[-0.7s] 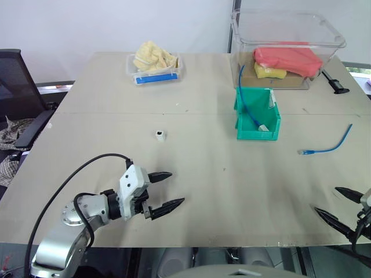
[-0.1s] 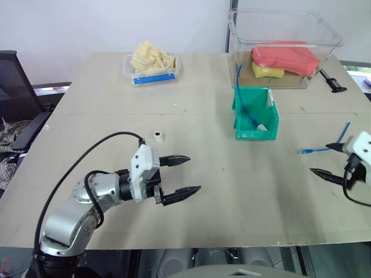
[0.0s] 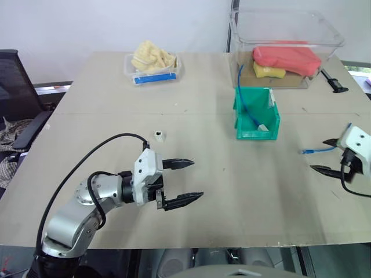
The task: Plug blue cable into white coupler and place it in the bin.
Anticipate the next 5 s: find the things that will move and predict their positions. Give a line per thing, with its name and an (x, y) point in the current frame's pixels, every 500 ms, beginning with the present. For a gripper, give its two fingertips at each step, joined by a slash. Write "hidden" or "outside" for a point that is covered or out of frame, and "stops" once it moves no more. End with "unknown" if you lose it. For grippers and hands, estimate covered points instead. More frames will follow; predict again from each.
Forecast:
blue network cable: (331, 148) (303, 152) (276, 157) (258, 161) (258, 161) (257, 160) (264, 147) (277, 127) (280, 122) stops
left gripper: (195, 163)/(204, 193) (191, 159)/(202, 188) (187, 155)/(200, 182) (194, 156)/(204, 182) (213, 155)/(220, 179) (222, 159)/(225, 174) (228, 154)/(230, 159) (236, 135)/(238, 141) (237, 130)/(238, 136) (235, 128)/(238, 140) (200, 123)/(209, 145)
right gripper: (322, 142)/(310, 166) (284, 151)/(277, 167) (246, 159)/(244, 168) (238, 161)/(234, 176) (270, 167)/(259, 190) (286, 172)/(268, 193) (276, 164)/(256, 177) (259, 146)/(245, 147) (250, 130)/(244, 129) (244, 130)/(239, 130) (243, 131)/(239, 132)

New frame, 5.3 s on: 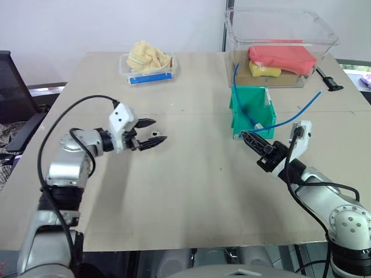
blue network cable: (282, 122) (283, 126) (288, 126) (277, 109) (253, 103) (228, 107) (218, 108) (213, 111) (209, 111) (206, 109) (215, 89)
white coupler: (155, 137) (155, 137) (155, 137) (194, 147) (222, 156) (223, 156) (223, 156) (223, 156) (223, 155) (225, 153) (240, 131)
left gripper: (156, 121)/(168, 137) (149, 128)/(157, 144) (157, 134)/(161, 140) (196, 144)/(200, 152) (223, 154)/(226, 162) (224, 155)/(227, 162) (223, 155)/(227, 162) (223, 155)/(226, 162) (224, 153)/(227, 161) (226, 151)/(229, 158) (242, 130)/(247, 136)
right gripper: (245, 131)/(241, 132) (243, 136)/(240, 137) (246, 136)/(242, 138) (240, 138)/(236, 141) (235, 147)/(232, 152) (225, 147)/(224, 152) (223, 148)/(221, 154) (222, 149)/(220, 155) (230, 145)/(226, 155) (245, 138)/(236, 155) (286, 141)/(260, 160)

